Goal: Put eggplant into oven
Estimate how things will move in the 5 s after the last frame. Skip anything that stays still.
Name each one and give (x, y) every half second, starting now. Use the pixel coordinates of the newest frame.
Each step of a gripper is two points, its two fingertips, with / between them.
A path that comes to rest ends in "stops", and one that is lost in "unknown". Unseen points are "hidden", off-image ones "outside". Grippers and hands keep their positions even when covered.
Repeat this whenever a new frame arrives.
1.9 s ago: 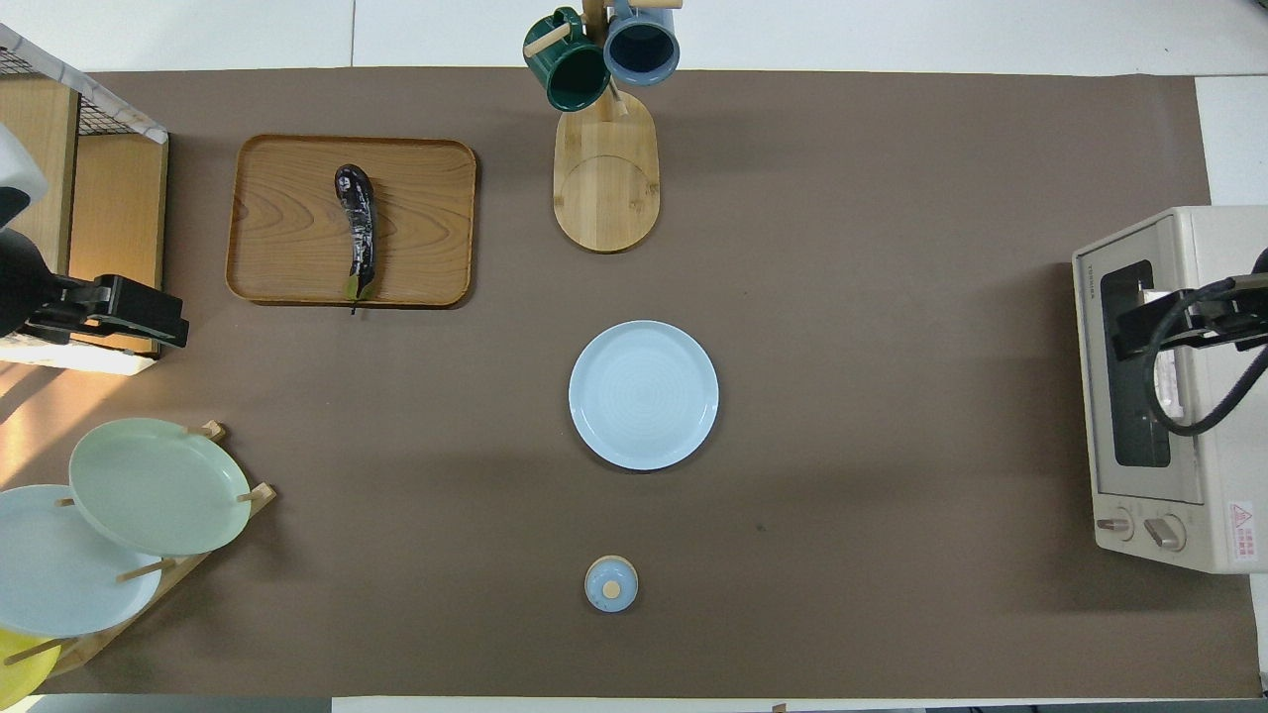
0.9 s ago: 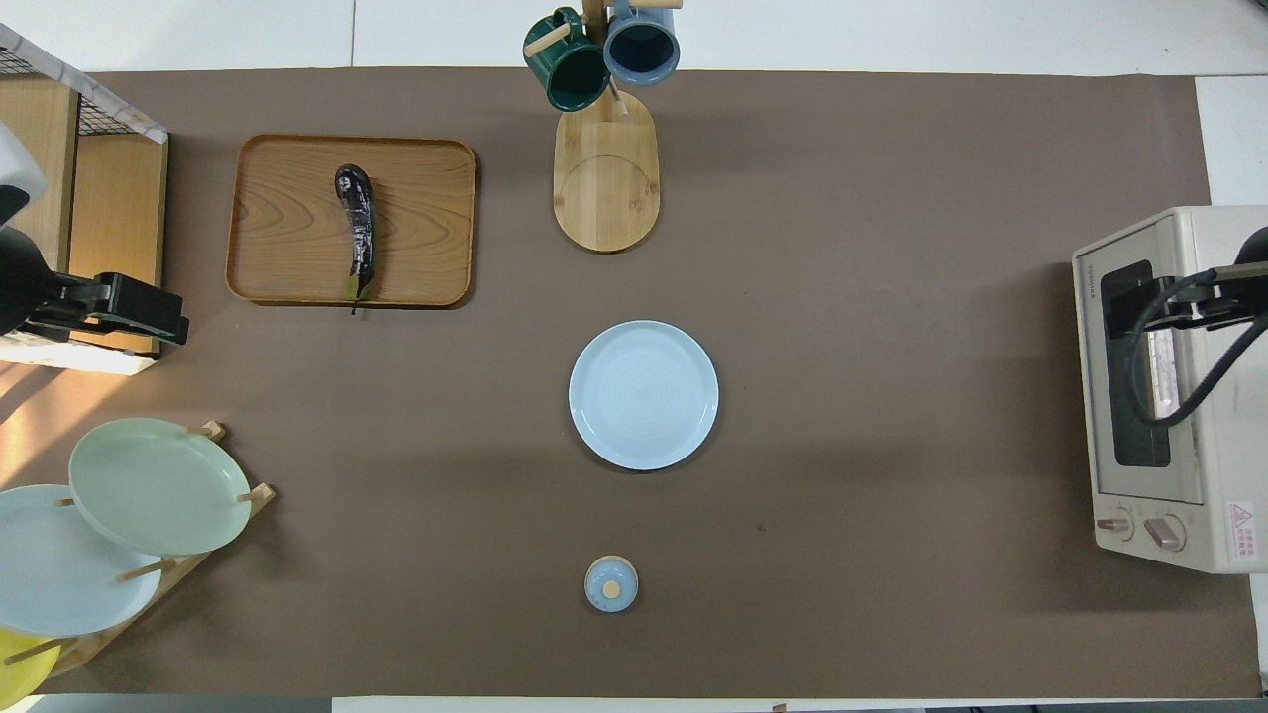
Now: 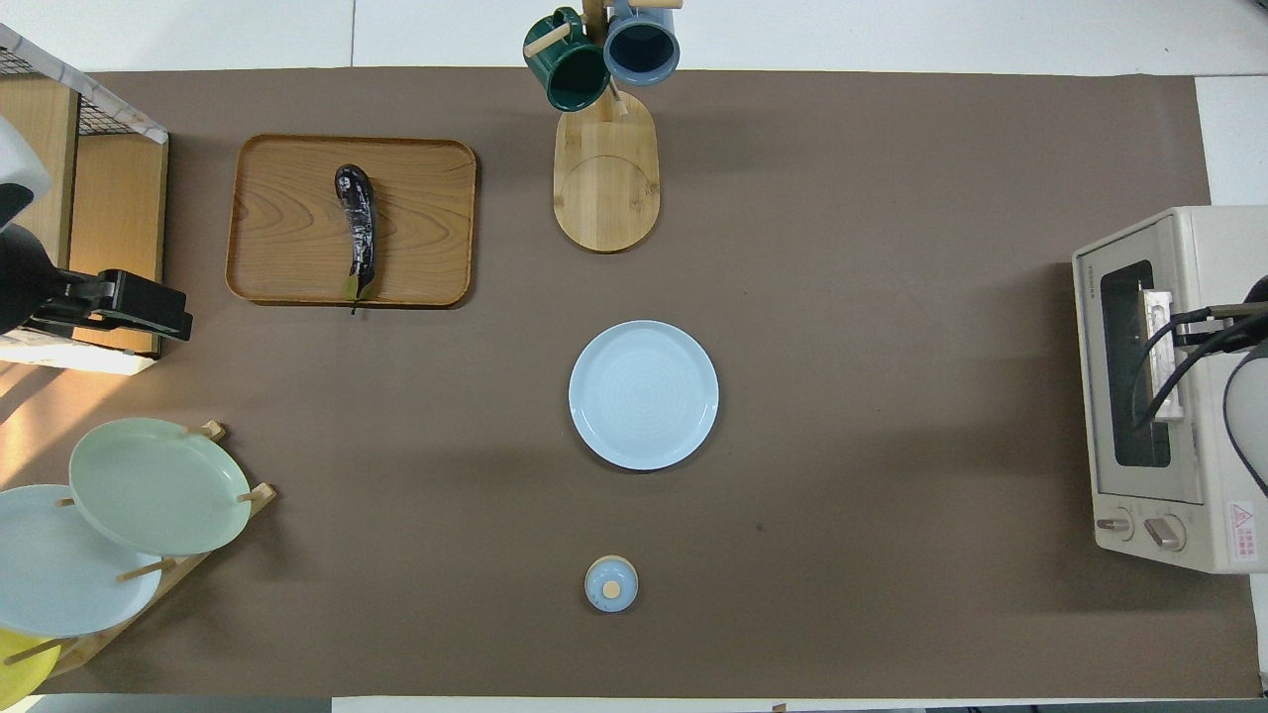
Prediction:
dark purple eggplant: (359, 230) (359, 230) (359, 230) (359, 230) (359, 230) (359, 230) (359, 230) (359, 227) (376, 228) (403, 236) (578, 328)
oven door with glass window: (1137, 362) (1137, 362) (1131, 362) (1088, 363) (1050, 367) (1034, 371) stops
robot's left gripper: (177, 325)/(66, 323) (179, 325)/(67, 323) (193, 305)/(81, 302) (266, 268)/(171, 267) (350, 222)/(275, 222) (378, 216)/(312, 216) (383, 223)/(324, 223) (376, 228)/(341, 228) (379, 222)/(356, 222) (513, 273)/(486, 275) (653, 370)/(628, 371)
robot's right gripper: (1186, 342)/(1185, 342) (1166, 345)/(1165, 345) (1140, 346)/(1139, 346) (1016, 352)/(1015, 352) (977, 353)/(976, 353) (956, 357)/(955, 357) (953, 357)/(953, 357) (932, 344)/(931, 344) (905, 348)/(883, 348) (952, 340)/(874, 337) (959, 344)/(879, 341)

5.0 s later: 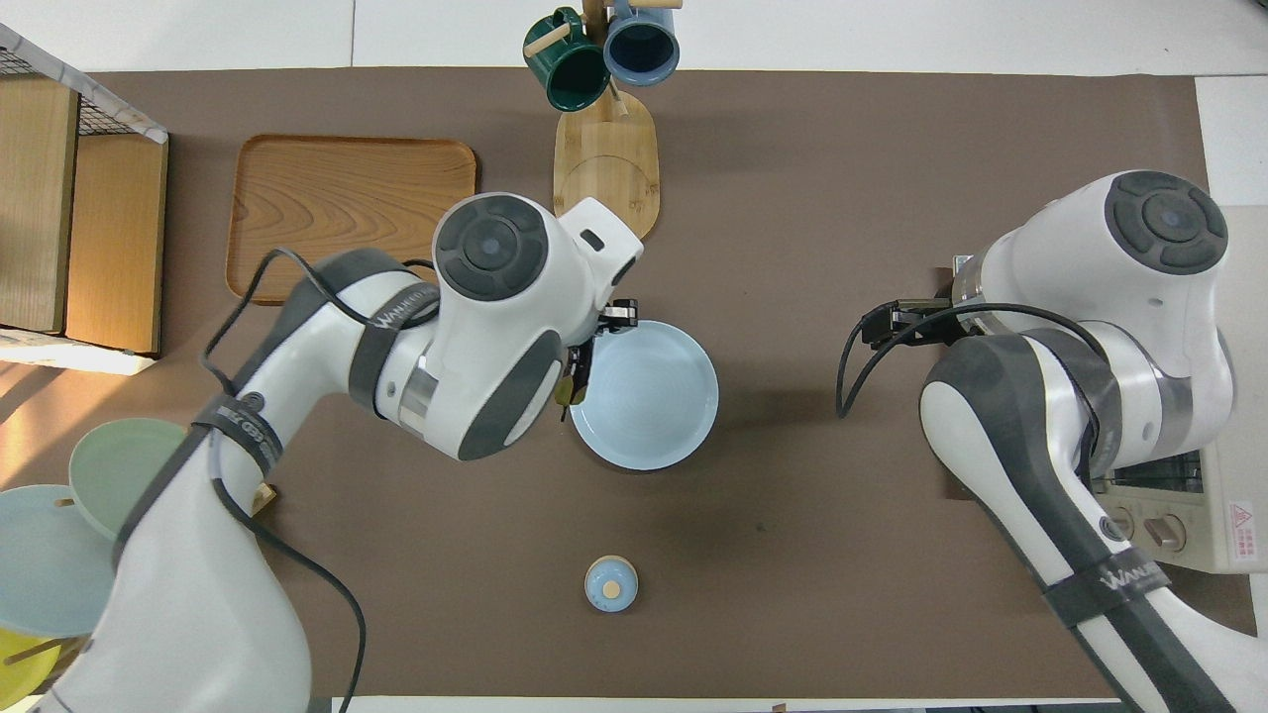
dark purple eggplant: (590, 335) hidden (666, 394) (660, 389) hidden (660, 388) (664, 388) (673, 381) (762, 335) hidden hidden
light blue plate: (644, 394) (644, 394) (644, 394) (644, 394) (644, 394) (644, 394) (648, 394) (657, 387) (739, 343) hidden hidden
robot's left gripper: (658, 375)/(633, 376) (655, 375)/(631, 375) (666, 361)/(605, 364) (539, 277)/(455, 290) (285, 243)/(186, 253) (252, 309)/(146, 315) (246, 318)/(141, 326) (226, 301)/(121, 312) (207, 305)/(100, 314) (207, 329)/(99, 337) (205, 332)/(98, 336)
robot's right gripper: (959, 344)/(880, 341) (972, 338)/(890, 335) (990, 335)/(906, 330) (927, 338)/(842, 337) (676, 356)/(595, 350) (613, 372)/(545, 367) (599, 385)/(566, 384) (591, 381)/(588, 381) (746, 323)/(743, 323) (946, 379)/(943, 379) (1062, 391)/(1059, 392)

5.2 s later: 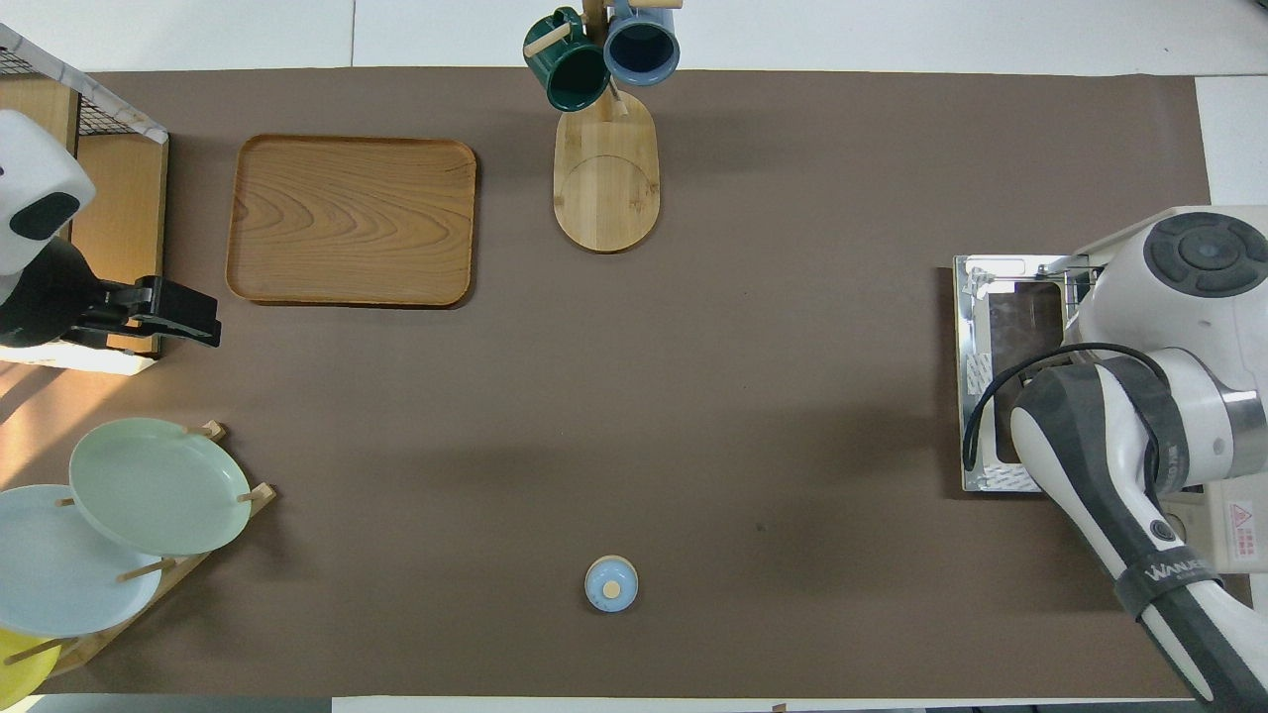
light blue plate: hidden hidden hidden (1143, 390) (1143, 390) (1143, 390) (1150, 390) hidden hidden hidden (1195, 384)
oven door with glass window: (1028, 372) (1028, 372) (1028, 372) (1028, 372) (1028, 372) (1028, 372) (1035, 371) (1097, 364) (1137, 362) stops
robot's right gripper: (1067, 394)/(1065, 394) (1069, 397)/(1052, 400) (1002, 356)/(994, 358) (930, 360)/(929, 360) (939, 375)/(939, 375) (948, 375)/(947, 375) (970, 371)/(969, 371) (1096, 361)/(1095, 361) (1165, 372)/(1161, 373) outside/(1227, 376) outside/(1181, 384)

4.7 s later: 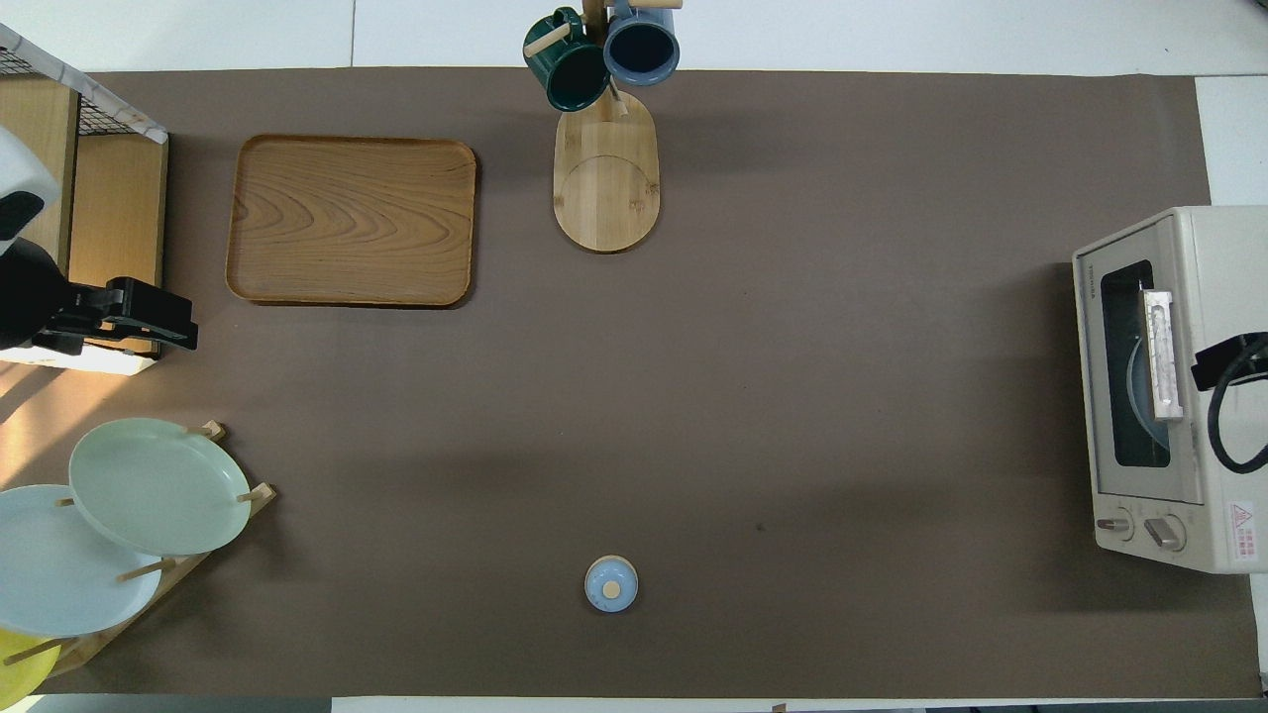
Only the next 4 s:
robot's right gripper: outside/(1208, 376) outside/(1162, 380) outside/(1176, 374) outside/(1169, 361) outside/(1177, 370) stops

